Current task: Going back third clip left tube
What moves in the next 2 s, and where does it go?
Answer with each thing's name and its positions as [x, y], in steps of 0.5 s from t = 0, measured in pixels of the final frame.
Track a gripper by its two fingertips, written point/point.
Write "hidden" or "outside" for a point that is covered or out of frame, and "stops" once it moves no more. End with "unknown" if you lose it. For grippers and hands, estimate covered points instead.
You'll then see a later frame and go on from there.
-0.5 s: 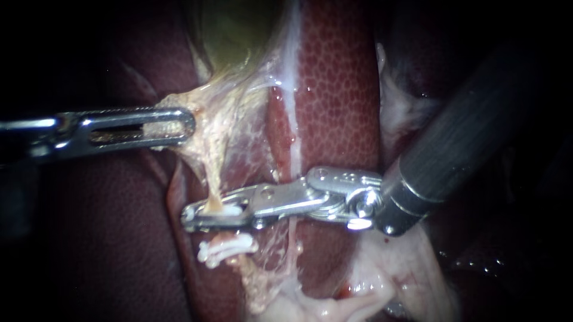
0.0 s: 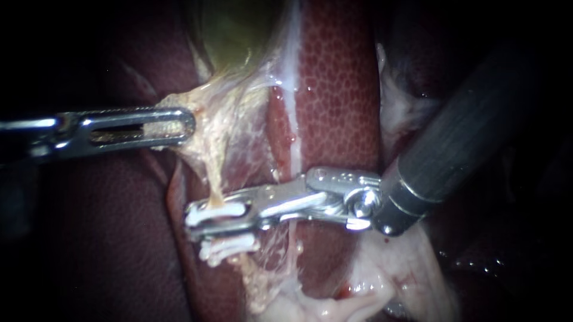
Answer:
white surgical clip: [216, 213] [227, 203] [223, 205] [226, 204] [243, 203]
gallbladder neck with duct: [213, 150] [215, 148] [215, 148] [218, 149] [234, 150]
left gripper: [194, 124]/[192, 129] [194, 123]/[192, 128] [194, 123]/[192, 128] [199, 124]/[196, 128] [220, 125]/[217, 129]
right gripper: [188, 210]/[189, 235] [231, 177]/[231, 226] [283, 173]/[286, 225] [324, 163]/[328, 216] [339, 158]/[345, 213]

